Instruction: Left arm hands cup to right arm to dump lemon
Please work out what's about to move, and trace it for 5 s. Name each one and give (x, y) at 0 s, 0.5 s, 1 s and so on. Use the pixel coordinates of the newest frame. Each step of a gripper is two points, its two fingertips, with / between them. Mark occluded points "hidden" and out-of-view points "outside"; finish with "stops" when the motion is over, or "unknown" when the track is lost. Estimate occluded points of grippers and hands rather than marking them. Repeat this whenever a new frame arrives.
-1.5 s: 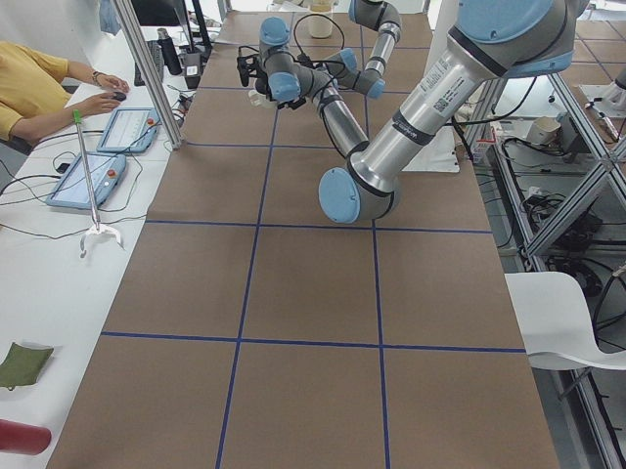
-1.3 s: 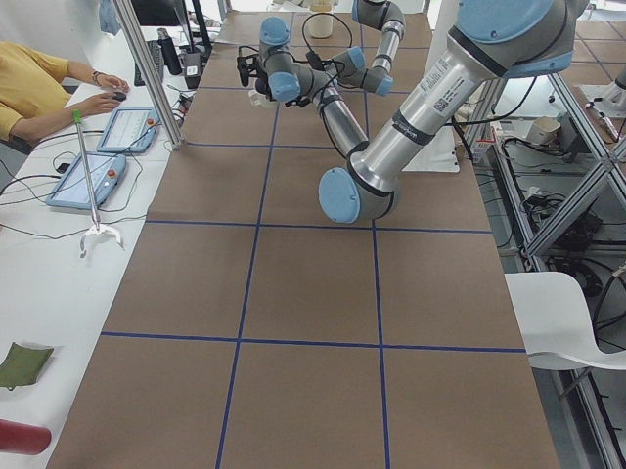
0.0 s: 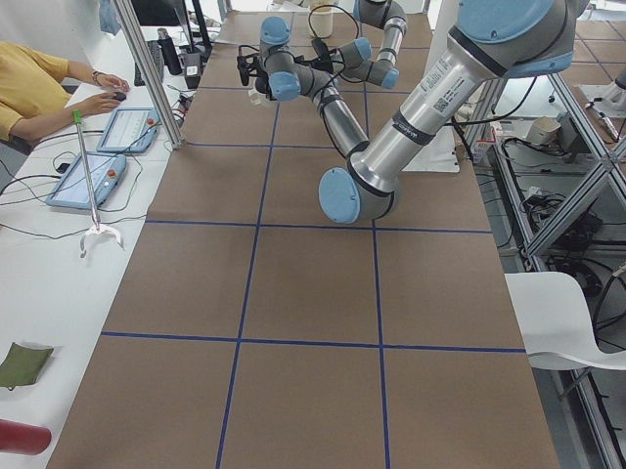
white mug: (262, 98) (260, 99) (258, 105) (257, 121) (257, 138) (265, 184) (273, 230) (278, 247) (281, 257) (284, 265) hidden
robot's left gripper: (269, 97)/(269, 96) (266, 100)/(266, 99) (263, 103)/(263, 102) (261, 110)/(261, 109) (257, 138)/(257, 137) (259, 178)/(259, 178) (268, 230)/(268, 230) (276, 256)/(276, 255) (270, 267)/(273, 259) (253, 270)/(265, 245) (251, 305)/(266, 276)
robot's right gripper: (287, 90)/(279, 72) (270, 81)/(263, 63) (271, 74)/(263, 57) (262, 68)/(255, 53) (262, 50)/(257, 38) (267, 28)/(265, 19) (277, 15)/(274, 6) (291, 16)/(287, 7) (292, 17)/(289, 8) stops

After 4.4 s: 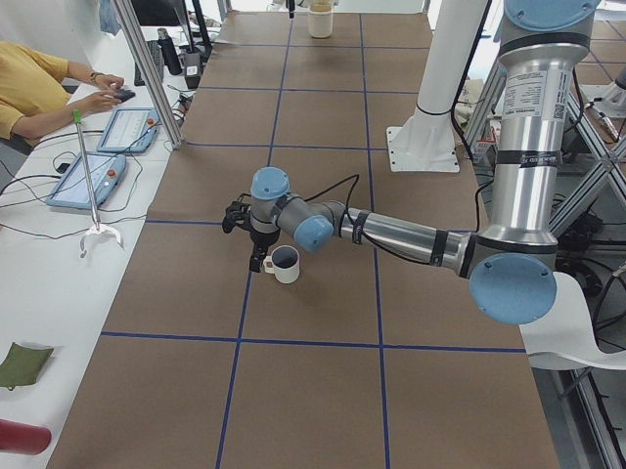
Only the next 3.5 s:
robot's left gripper: (257, 269)/(266, 248) (246, 287)/(262, 261) (276, 335)/(288, 302) (282, 334)/(291, 300) (276, 329)/(287, 296) stops
robot's right gripper: (293, 17)/(289, 8) (294, 17)/(291, 8) (298, 18)/(295, 9) (302, 19)/(299, 10) (310, 19)/(308, 10) (315, 12)/(313, 3) stops

